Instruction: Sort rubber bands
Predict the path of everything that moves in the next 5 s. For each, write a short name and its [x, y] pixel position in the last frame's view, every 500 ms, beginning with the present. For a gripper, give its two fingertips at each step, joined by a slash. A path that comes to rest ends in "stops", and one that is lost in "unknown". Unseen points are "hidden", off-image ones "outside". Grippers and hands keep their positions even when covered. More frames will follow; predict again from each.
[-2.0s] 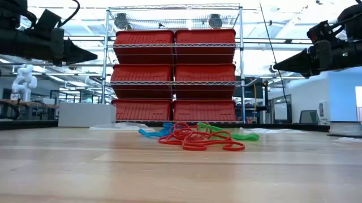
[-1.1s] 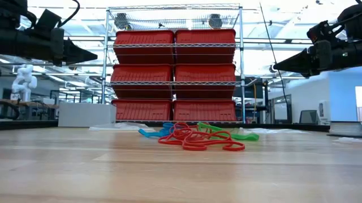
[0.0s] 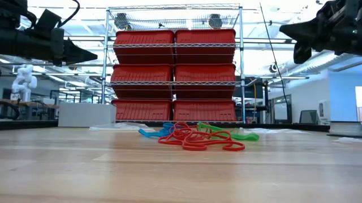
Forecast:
clear plastic zip bag: [270, 131] [270, 131] [270, 131] [270, 131] [270, 131] [267, 130] [250, 130] [250, 130] [249, 130] [235, 114] [221, 100]
robot's right gripper: [278, 29]/[278, 29] [266, 63]/[266, 64] [252, 90]/[257, 95] [238, 116]/[247, 118] [240, 126]/[249, 126] [242, 130]/[246, 129] [218, 111]/[220, 111] [230, 126]/[234, 122] [235, 132]/[236, 131] [226, 100]/[226, 100] [224, 74]/[224, 74]

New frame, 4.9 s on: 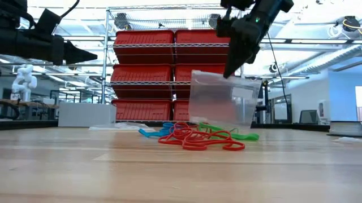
clear plastic zip bag: [223, 101] [213, 95] [203, 89] [190, 80] [183, 77] [181, 79] [179, 78] [183, 80] stops
robot's left gripper: [97, 58]/[97, 59] [98, 44]/[98, 44] [98, 47]/[98, 46] [99, 43]/[99, 43] [117, 36]/[115, 29] [160, 43]/[159, 38] [170, 46]/[170, 43] stops
robot's right gripper: [225, 76]/[225, 76] [217, 68]/[217, 68] [211, 64]/[211, 64] [206, 59]/[206, 59] [195, 47]/[195, 47] [193, 51]/[193, 51] [195, 50]/[195, 50] [199, 53]/[199, 53] [180, 27]/[181, 34] [171, 36]/[172, 42] [172, 39]/[173, 41]

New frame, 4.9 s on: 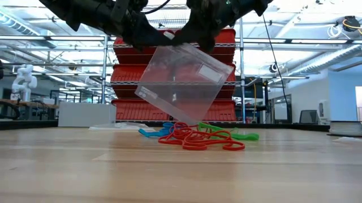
clear plastic zip bag: [184, 80] [181, 81] [179, 83] [177, 84] [177, 83] [178, 82] [182, 78] [180, 80] [179, 81] [178, 83] [174, 86]
robot's right gripper: [172, 41]/[172, 42] [170, 29]/[171, 34] [169, 40]/[170, 44] [175, 48]/[176, 49] [202, 72]/[202, 72] [222, 82]/[222, 82] [216, 56]/[216, 59] [193, 49]/[193, 49] [188, 50]/[188, 50] [187, 47]/[187, 47] [189, 58]/[189, 58]

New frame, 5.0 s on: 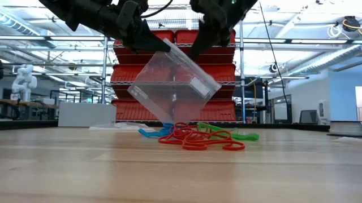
clear plastic zip bag: [174, 86] [172, 87] [171, 88] [173, 88] [173, 88] [172, 87] [172, 86] [171, 86] [178, 84] [186, 84] [194, 86]
robot's left gripper: [169, 50]/[169, 50] [169, 50]/[169, 50] [167, 53]/[167, 53] [168, 53]/[168, 53] [168, 52]/[168, 52] [168, 52]/[168, 52] [169, 50]/[169, 50] [169, 50]/[169, 50] [171, 49]/[171, 49] [180, 56]/[180, 52] [182, 49]/[182, 45]
robot's right gripper: [189, 58]/[189, 58] [185, 60]/[185, 60] [186, 55]/[187, 57] [185, 55]/[187, 57] [185, 55]/[187, 57] [183, 52]/[184, 55] [183, 59]/[185, 61] [180, 64]/[181, 66] [189, 61]/[189, 61] [202, 66]/[202, 66] [206, 68]/[206, 68]

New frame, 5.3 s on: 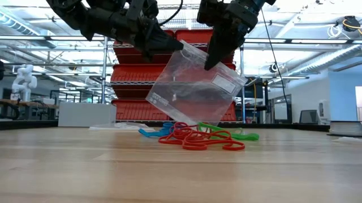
clear plastic zip bag: [196, 87] [193, 80] [199, 82] [198, 82] [198, 84] [197, 86] [197, 86] [195, 88] [186, 87] [178, 84] [173, 79]
thin green rubber band: [226, 131] [226, 131] [226, 131] [225, 131] [224, 131] [224, 131] [223, 131] [219, 131] [217, 131] stops
robot's left gripper: [182, 47]/[182, 47] [183, 45]/[182, 42] [187, 37]/[186, 34] [186, 39]/[186, 38] [185, 42]/[185, 42] [185, 44]/[185, 44] [185, 44]/[185, 44] [184, 45]/[184, 45] [182, 46]/[182, 46] [184, 46]/[184, 46] [180, 48]/[180, 48]
robot's right gripper: [206, 69]/[206, 69] [206, 62]/[206, 62] [211, 62]/[211, 62] [211, 62]/[211, 62] [207, 55]/[207, 58] [215, 45]/[214, 48] [206, 54]/[206, 54] [195, 62]/[195, 62] [188, 71]/[188, 71] [179, 63]/[180, 66] [181, 69]/[183, 72]

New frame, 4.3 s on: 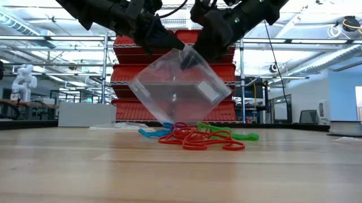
clear plastic zip bag: [180, 86] [175, 81] [170, 76] [166, 71] [180, 79] [185, 85] [175, 86] [167, 88] [165, 88] [167, 86] [169, 84]
thin green rubber band: [216, 130] [216, 130] [216, 130] [216, 130] [216, 130] [216, 130] [216, 130] [217, 130] [203, 102] [181, 50] [175, 46]
robot's left gripper: [183, 46]/[183, 46] [182, 47]/[182, 47] [180, 42]/[180, 42] [181, 37]/[181, 37] [176, 51]/[176, 51] [171, 57]/[171, 57] [159, 39]/[159, 39] [154, 51]/[154, 51] [154, 52]/[154, 52] [155, 49]/[155, 49] [155, 47]/[155, 47]
robot's right gripper: [180, 66]/[181, 67] [181, 66]/[182, 70] [177, 63]/[178, 65] [171, 66]/[172, 67] [178, 58]/[181, 64] [194, 36]/[196, 42] [220, 87]/[218, 90] [220, 134]/[219, 133] [205, 105]/[205, 106] [175, 36]/[175, 36] [178, 46]/[178, 46]

